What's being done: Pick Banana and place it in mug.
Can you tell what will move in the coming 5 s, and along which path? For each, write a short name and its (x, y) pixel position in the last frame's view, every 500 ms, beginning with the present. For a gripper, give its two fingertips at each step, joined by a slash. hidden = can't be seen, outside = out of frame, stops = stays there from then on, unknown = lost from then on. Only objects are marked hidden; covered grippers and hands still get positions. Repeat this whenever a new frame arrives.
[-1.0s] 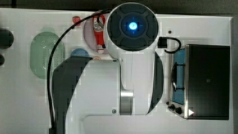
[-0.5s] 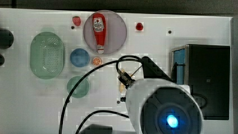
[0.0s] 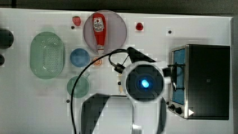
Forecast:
yellow peeled banana: (124, 81) hidden hidden hidden (125, 79) hidden hidden hidden (74, 87) (83, 86) (80, 86)
gripper: (143, 82)/(123, 71) (133, 85)/(117, 86) (129, 77)/(115, 82) (129, 80)/(120, 84) (131, 78)/(124, 81) (133, 79)/(125, 82) (121, 77)/(111, 80) (86, 89)/(77, 91) (72, 87)/(63, 88) (83, 88)/(72, 89) (82, 85)/(64, 85)

